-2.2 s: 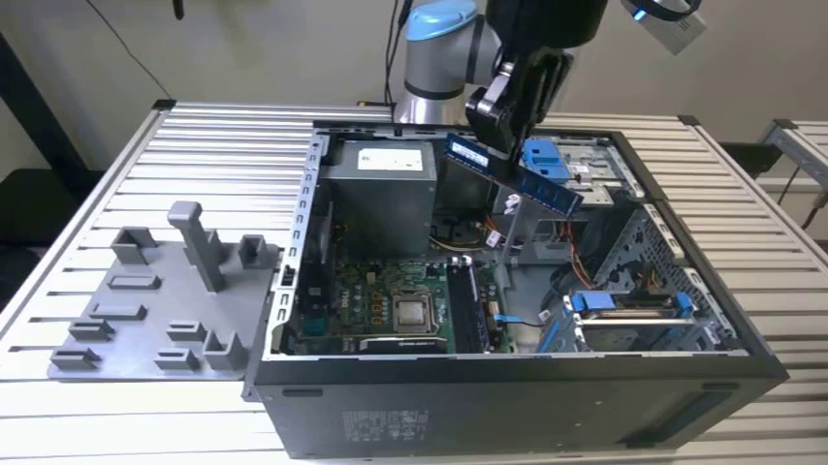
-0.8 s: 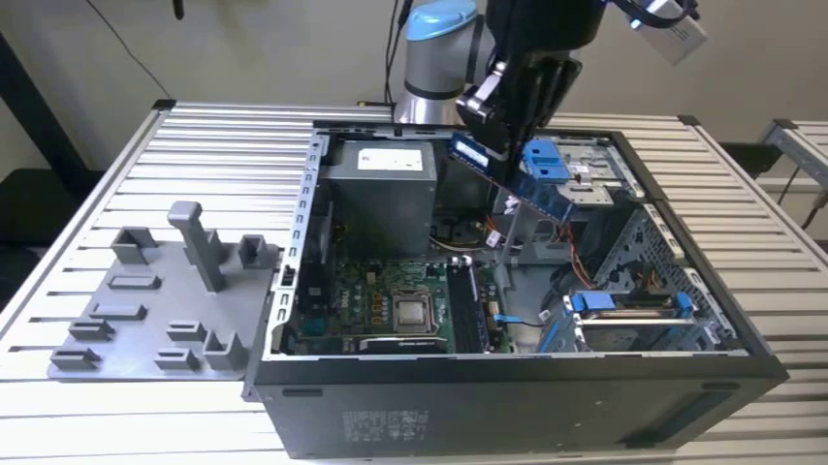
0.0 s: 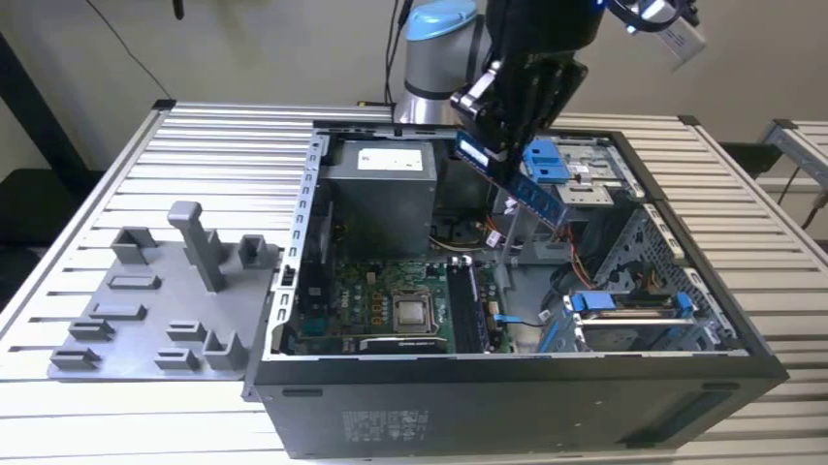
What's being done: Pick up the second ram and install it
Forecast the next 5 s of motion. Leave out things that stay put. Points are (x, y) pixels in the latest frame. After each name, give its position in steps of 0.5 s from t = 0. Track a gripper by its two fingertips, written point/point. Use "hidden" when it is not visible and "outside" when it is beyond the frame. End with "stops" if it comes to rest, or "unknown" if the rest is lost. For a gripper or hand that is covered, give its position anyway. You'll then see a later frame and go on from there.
blue RAM stick: (507, 177) (507, 177) (506, 179) (506, 180) (505, 182) (504, 184) (503, 186) stops

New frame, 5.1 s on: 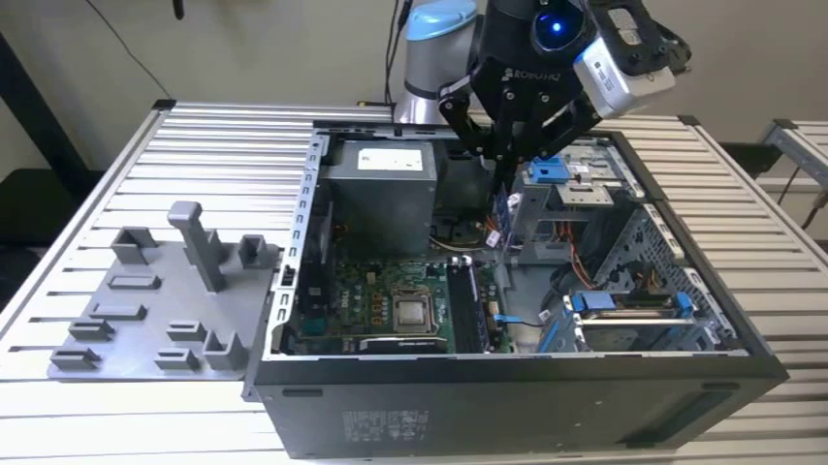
blue RAM stick: (501, 192) (501, 195) (501, 198) (501, 203) (501, 207) (500, 210) (499, 211) stops
gripper: (500, 189)/(495, 189) (500, 190)/(495, 190) (499, 194)/(495, 194) (498, 199)/(494, 199) (498, 203)/(493, 203) (498, 205)/(493, 205) stops

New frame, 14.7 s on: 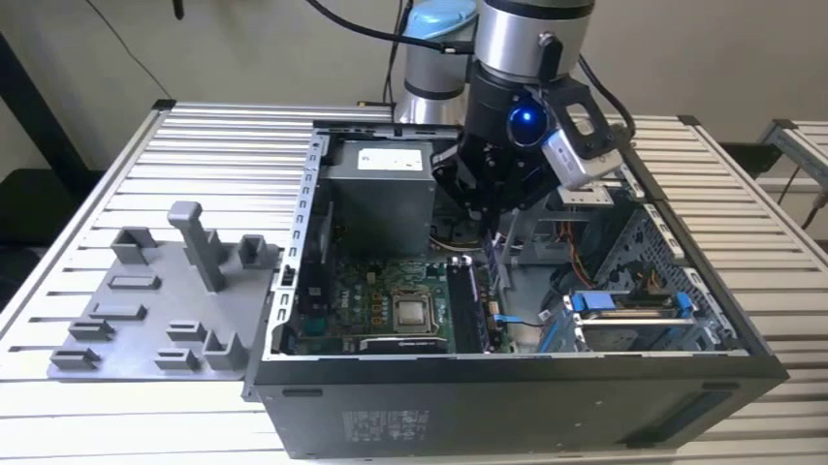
blue RAM stick: (488, 243) (487, 244) (487, 246) (486, 247) (485, 249) (485, 251) (484, 253) (484, 255) (483, 258) stops
gripper: (486, 233)/(483, 233) (486, 234)/(482, 234) (486, 236)/(482, 236) (485, 237)/(482, 237) (485, 239)/(481, 239) (484, 241)/(480, 241) (484, 243)/(480, 243) (483, 244)/(479, 245) (482, 248)/(478, 248) stops

